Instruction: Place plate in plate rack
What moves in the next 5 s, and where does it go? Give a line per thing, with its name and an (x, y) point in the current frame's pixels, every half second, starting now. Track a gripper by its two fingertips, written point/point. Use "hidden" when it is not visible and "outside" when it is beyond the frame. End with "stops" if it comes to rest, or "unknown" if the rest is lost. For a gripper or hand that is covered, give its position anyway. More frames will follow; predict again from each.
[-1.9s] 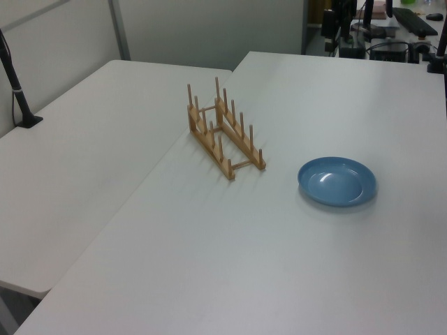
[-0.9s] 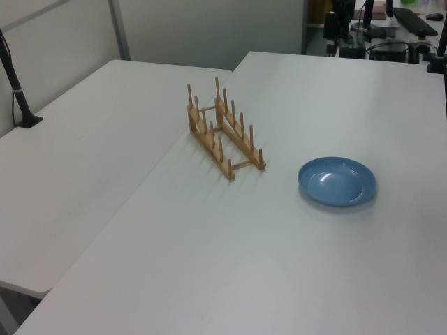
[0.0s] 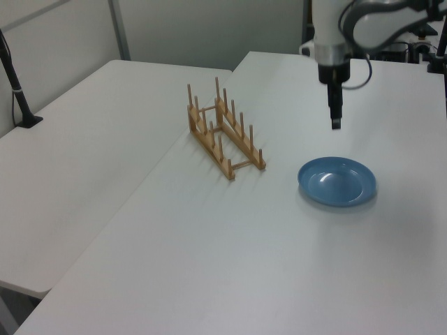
blue plate: (337, 181) (337, 181) (337, 181) (337, 181) (337, 181) (330, 178) (304, 139) (271, 100) (232, 64) (222, 68) (219, 67)
gripper: (334, 112)/(335, 128) (331, 145)/(332, 156) (332, 156)/(333, 163) (330, 152)/(331, 160) (332, 154)/(332, 161) (328, 157)/(328, 158) (310, 116)/(310, 117) (284, 74)/(283, 75) (252, 41)/(252, 42) (243, 42)/(242, 43) (243, 40)/(242, 41)

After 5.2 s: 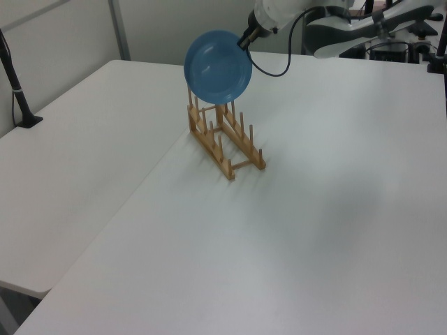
blue plate: (218, 67) (212, 83) (211, 87) (210, 82) (213, 87) (220, 94) (232, 102) (229, 103) stops
gripper: (242, 43)/(241, 44) (235, 59)/(234, 60) (232, 62)/(231, 63) (233, 58)/(232, 59) (235, 62)/(234, 63) (239, 63)/(236, 67) (246, 50)/(232, 70) (249, 52)/(232, 72) (267, 61)/(246, 77) (307, 64)/(290, 80) (330, 50)/(321, 65)

